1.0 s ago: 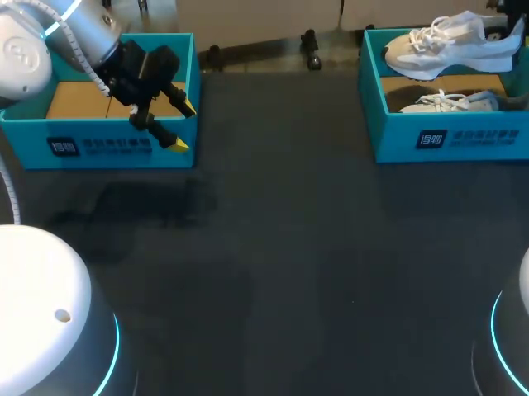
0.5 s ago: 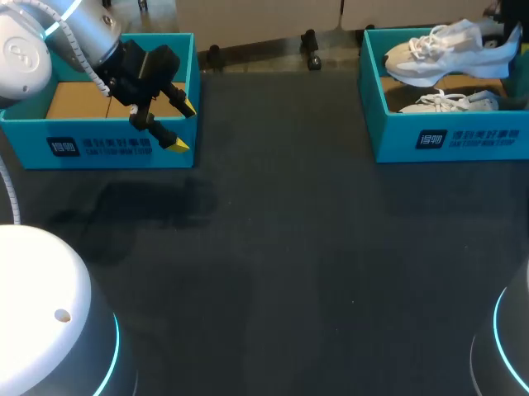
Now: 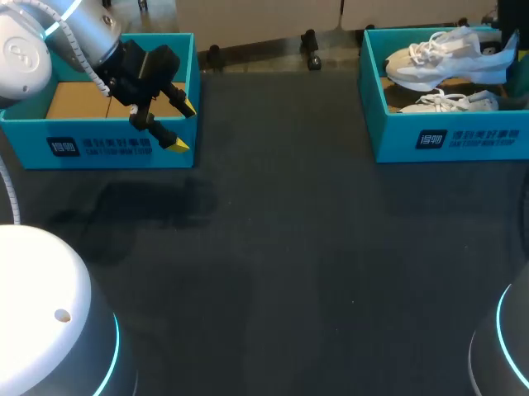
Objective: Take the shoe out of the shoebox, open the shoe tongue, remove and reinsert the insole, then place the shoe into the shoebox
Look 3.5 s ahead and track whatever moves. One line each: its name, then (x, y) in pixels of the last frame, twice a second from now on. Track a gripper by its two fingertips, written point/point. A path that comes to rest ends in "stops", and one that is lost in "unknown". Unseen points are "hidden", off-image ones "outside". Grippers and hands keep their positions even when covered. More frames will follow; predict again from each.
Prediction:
white sneaker: (450, 59) (448, 65) (446, 71) stops
robot's left gripper: (191, 118)/(185, 149) (191, 118)/(185, 149) (191, 118)/(185, 149) (191, 118)/(185, 149) (191, 118)/(185, 149) (191, 118)/(185, 149) (191, 118)/(185, 149) (195, 112)/(197, 141)
robot's right gripper: (513, 58)/(519, 59) (510, 67)/(516, 67) (507, 73)/(512, 74) (504, 79)/(509, 79) (501, 78)/(512, 79) (500, 66)/(515, 67) (493, 50)/(509, 52) (478, 53)/(496, 54)

